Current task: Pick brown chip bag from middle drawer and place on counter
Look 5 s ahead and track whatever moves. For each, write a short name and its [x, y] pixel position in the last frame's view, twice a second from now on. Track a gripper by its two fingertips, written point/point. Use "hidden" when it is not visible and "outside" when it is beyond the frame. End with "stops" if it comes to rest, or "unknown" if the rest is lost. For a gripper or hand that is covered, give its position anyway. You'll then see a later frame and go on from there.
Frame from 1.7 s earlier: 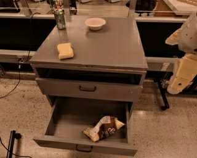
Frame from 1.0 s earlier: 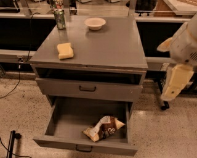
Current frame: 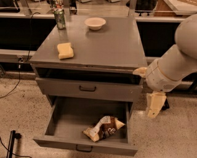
robot gripper: [133, 73]/[151, 117] [122, 87]/[139, 128] [110, 101]/[127, 138] [104, 106]/[122, 140] [100, 109]/[116, 141] [100, 111]/[114, 141] [100, 112]/[112, 141] [100, 114]/[110, 140] [100, 117]/[108, 134] [101, 120]/[105, 128] [101, 118]/[105, 123]

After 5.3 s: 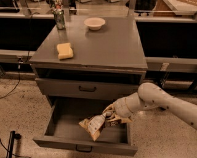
brown chip bag: [103, 123] [113, 114] [122, 105] [124, 82] [120, 62] [117, 51] [113, 45] [113, 44] [113, 44] [111, 41] [110, 38]
robot gripper: [102, 115]/[105, 120] [112, 104]/[116, 110] [122, 92]/[127, 100] [124, 70]/[128, 78] [120, 51]/[124, 60] [118, 41]/[121, 49] [115, 36]/[118, 44] [115, 35]/[117, 43] [114, 34]/[116, 42] [113, 32]/[115, 40] [111, 30]/[114, 37]

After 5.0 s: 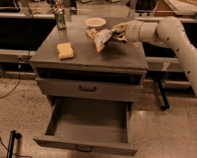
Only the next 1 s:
robot gripper: [111, 30]/[114, 37] [114, 24]/[115, 40] [119, 5]/[115, 47]

